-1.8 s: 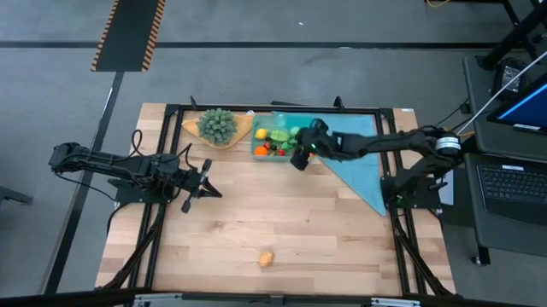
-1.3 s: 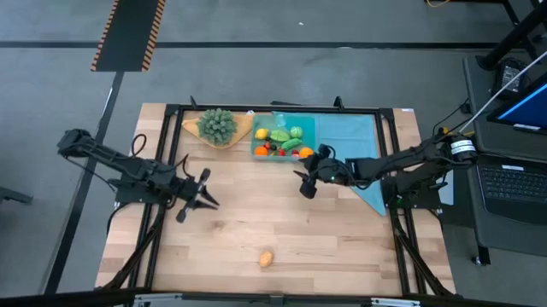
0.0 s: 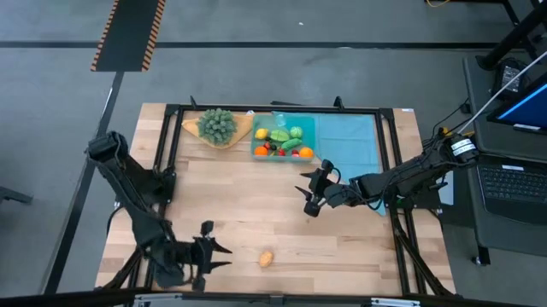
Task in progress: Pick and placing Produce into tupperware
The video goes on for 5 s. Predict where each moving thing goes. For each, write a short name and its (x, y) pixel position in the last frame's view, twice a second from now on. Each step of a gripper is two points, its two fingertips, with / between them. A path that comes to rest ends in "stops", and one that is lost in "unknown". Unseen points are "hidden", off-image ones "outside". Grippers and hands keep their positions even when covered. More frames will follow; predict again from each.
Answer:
robot's left gripper: (232, 253)/(231, 261) (243, 264)/(244, 274) (242, 258)/(245, 264) (249, 253)/(251, 257) (250, 251)/(253, 260) (251, 249)/(257, 268) (259, 254)/(265, 272) (265, 252)/(271, 270) stops
robot's right gripper: (296, 186)/(300, 175) (298, 197)/(302, 185) (299, 200)/(303, 188) (299, 200)/(303, 188) (299, 200)/(303, 188) (299, 200)/(303, 188) (300, 202)/(304, 190) (302, 210)/(305, 197) (305, 219)/(307, 206) stops

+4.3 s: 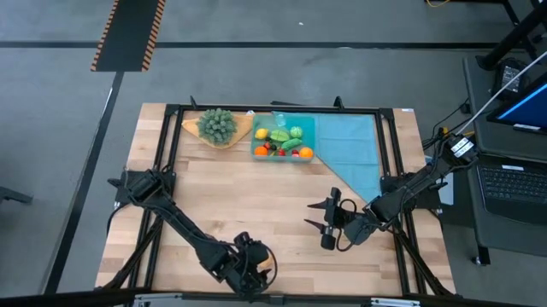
tan toy potato: (266, 258) (266, 258) (266, 258) (266, 258) (266, 258) (265, 257) (265, 256) (263, 255) (255, 248) (242, 236) (240, 227)
robot's left gripper: (264, 251)/(270, 269) (264, 251)/(270, 269) (262, 247)/(270, 264) (264, 250)/(271, 267) (264, 250)/(271, 266) (265, 248)/(272, 264) (265, 249)/(270, 260) (263, 250)/(268, 260) (258, 237)/(262, 248) (245, 229)/(248, 241) (244, 233)/(244, 246)
robot's right gripper: (305, 220)/(308, 207) (305, 220)/(308, 207) (305, 220)/(308, 207) (305, 220)/(308, 207) (305, 220)/(308, 207) (305, 220)/(308, 207) (305, 220)/(308, 207) (305, 222)/(307, 209) (305, 222)/(307, 209) (310, 221)/(312, 207) (315, 228)/(317, 214)

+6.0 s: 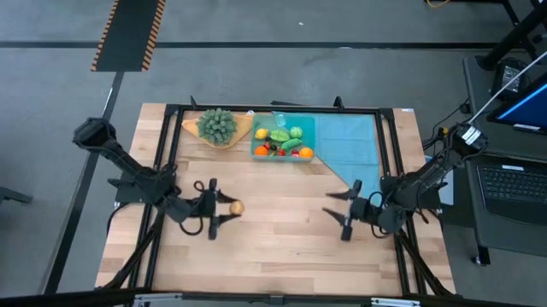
tan toy potato: (237, 208) (250, 177) (259, 155) (278, 140) (283, 136) (282, 133) (281, 134) (283, 140) (287, 146) stops
robot's left gripper: (241, 204)/(241, 216) (253, 174)/(255, 184) (260, 152)/(262, 161) (281, 138)/(283, 146) (288, 132)/(290, 140) (282, 131)/(285, 140) (280, 129)/(283, 138) (282, 138)/(285, 146) (286, 145)/(288, 153) stops
robot's right gripper: (322, 211)/(325, 198) (320, 190)/(326, 179) (318, 179)/(326, 169) (318, 178)/(326, 168) (317, 181)/(323, 170) (319, 196)/(319, 183) (319, 189)/(320, 176) stops

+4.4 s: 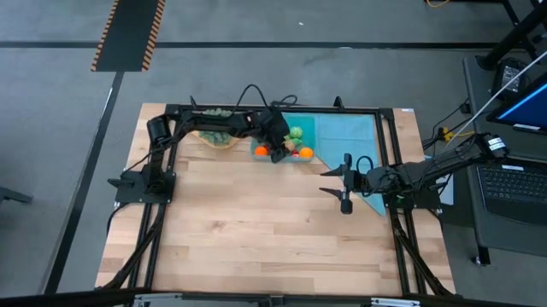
robot's left gripper: (288, 144)/(290, 152) (288, 146)/(290, 154) (289, 144)/(291, 155) (283, 155)/(282, 169) (241, 159)/(237, 174) (223, 159)/(220, 173) (221, 155)/(220, 169) (223, 158)/(223, 172) stops
robot's right gripper: (320, 188)/(321, 175) (320, 188)/(321, 175) (320, 188)/(321, 175) (323, 180)/(325, 167) (331, 174)/(332, 161) (348, 172)/(349, 159) (340, 178)/(341, 166) stops

